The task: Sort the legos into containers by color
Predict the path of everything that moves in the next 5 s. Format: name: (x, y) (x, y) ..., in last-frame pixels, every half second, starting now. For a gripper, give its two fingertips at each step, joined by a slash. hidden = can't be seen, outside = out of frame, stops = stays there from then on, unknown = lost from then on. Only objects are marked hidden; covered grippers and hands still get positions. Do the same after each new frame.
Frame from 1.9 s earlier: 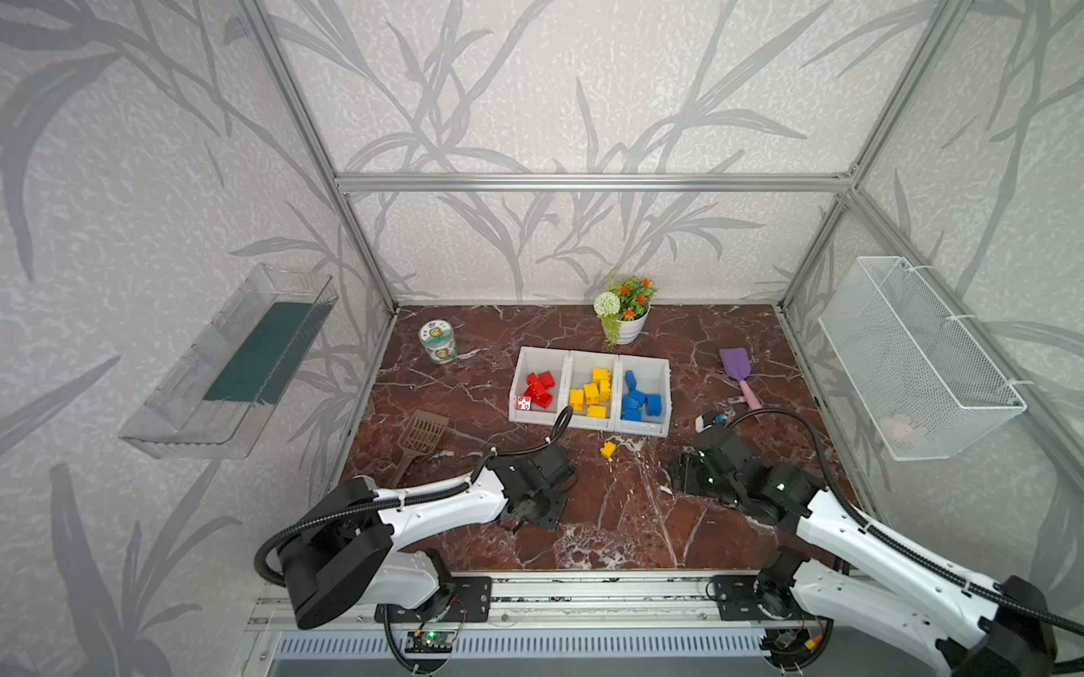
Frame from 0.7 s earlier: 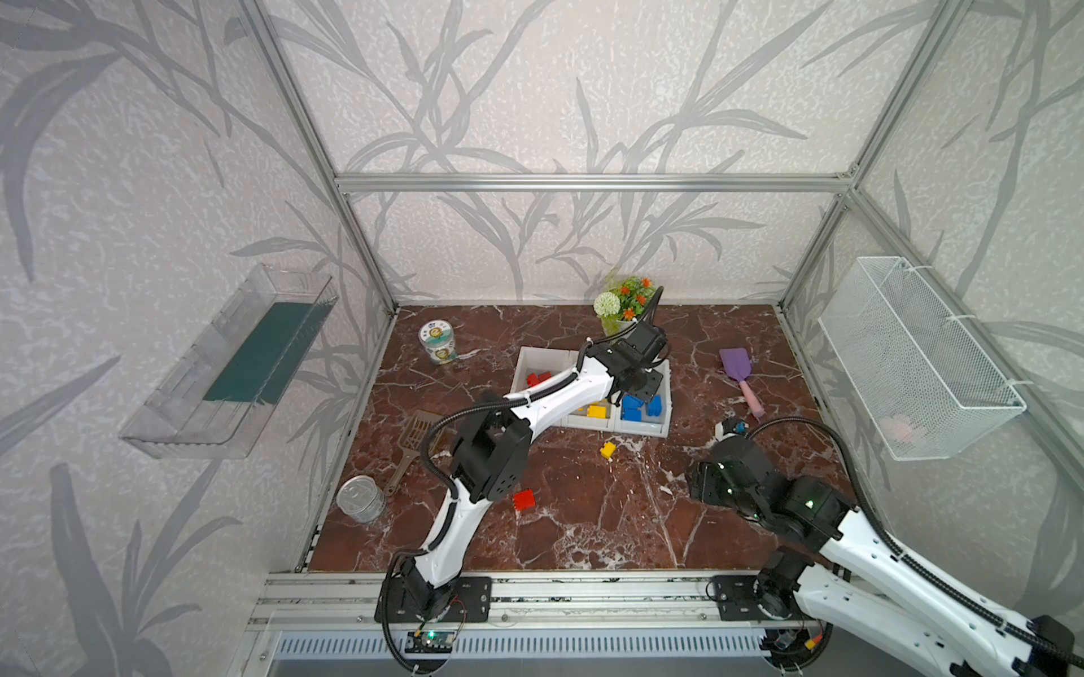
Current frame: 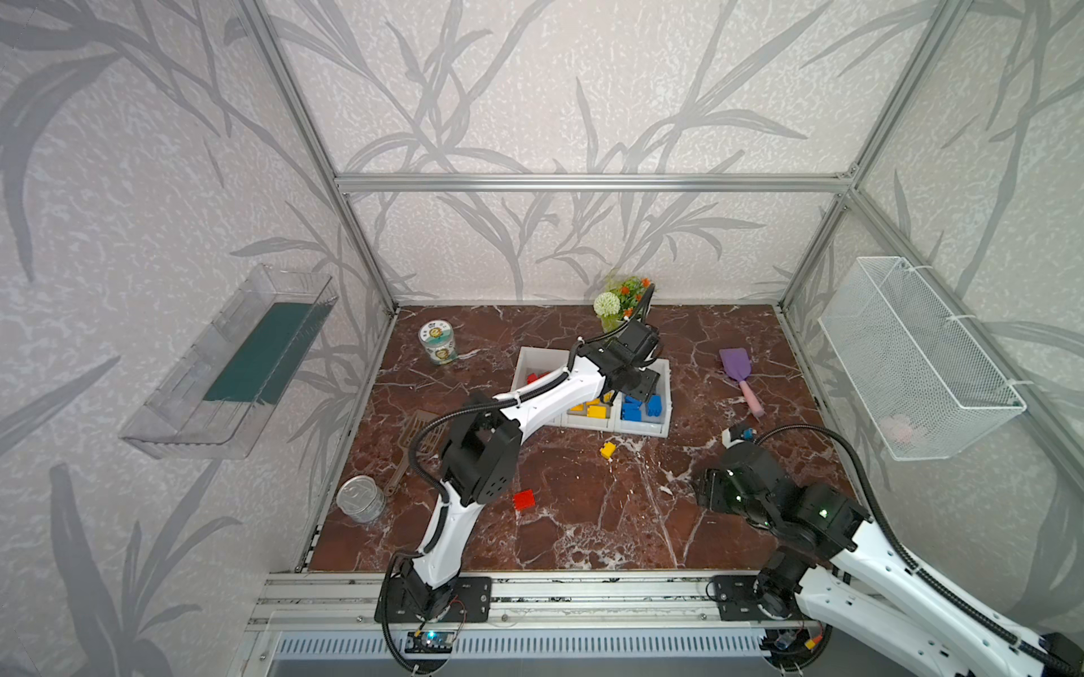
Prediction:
yellow lego brick: (608, 450) (608, 450) (608, 450) hidden hidden hidden hidden hidden hidden hidden (584, 406)
robot's left gripper: (629, 374)/(652, 385) (570, 386)/(595, 392) (530, 416)/(558, 419) (507, 433)/(536, 435) (508, 440)/(537, 442) (512, 437)/(541, 439) (512, 439)/(541, 442) (512, 442)/(541, 444) (509, 445)/(538, 447) (505, 453)/(537, 454) (505, 485)/(537, 484)
robot's right gripper: (692, 480)/(722, 485) (694, 491)/(723, 496) (651, 478)/(680, 478) (598, 450)/(624, 447) (598, 448)/(622, 448) (601, 447)/(614, 448) (601, 456)/(610, 456) (583, 391)/(592, 389) (578, 392)/(603, 387) (581, 393)/(607, 389) (599, 418)/(626, 414)

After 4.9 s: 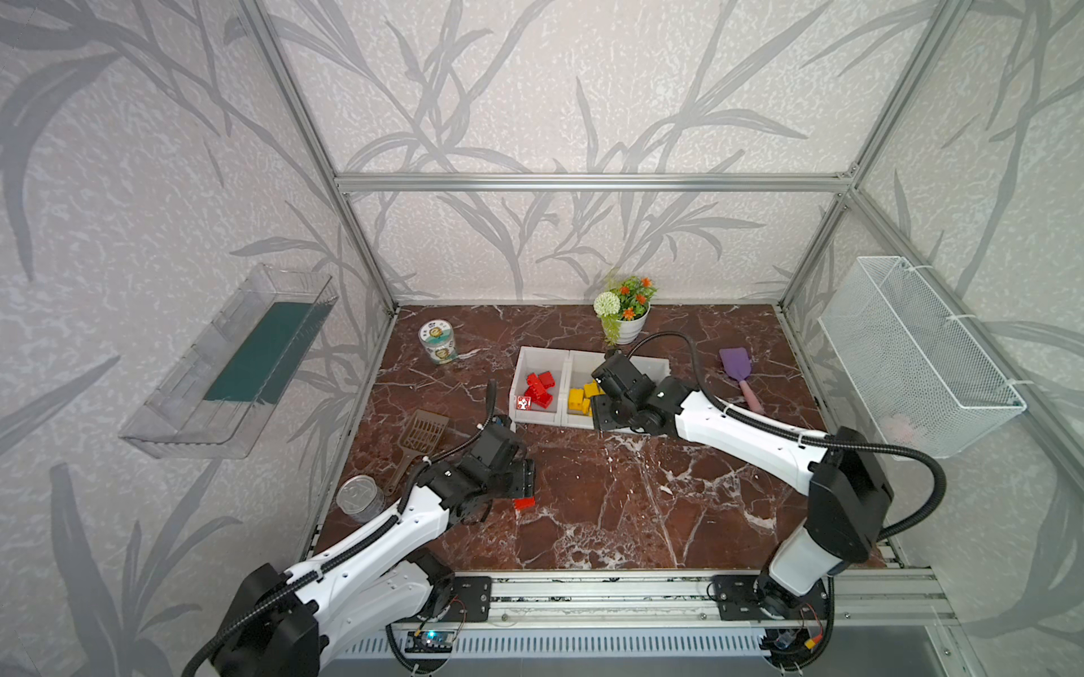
red lego brick: (525, 499) hidden hidden hidden hidden (542, 386) stops
robot's left gripper: (505, 474)/(537, 474) (512, 501)/(544, 500) (530, 503)/(560, 508) (534, 504)/(551, 509) (542, 395)/(558, 398) (542, 370)/(558, 371) (534, 363)/(559, 364) (456, 361)/(499, 357) (408, 416)/(450, 404) (418, 398)/(458, 389) (420, 394)/(461, 386)
robot's right gripper: (593, 411)/(620, 408) (620, 438)/(648, 437) (638, 447)/(666, 449) (649, 454)/(677, 457) (659, 447)/(687, 451) (675, 450)/(703, 455) (683, 453)/(711, 459) (705, 417)/(746, 417) (727, 413)/(771, 416) (709, 390)/(749, 389) (695, 396)/(734, 392)

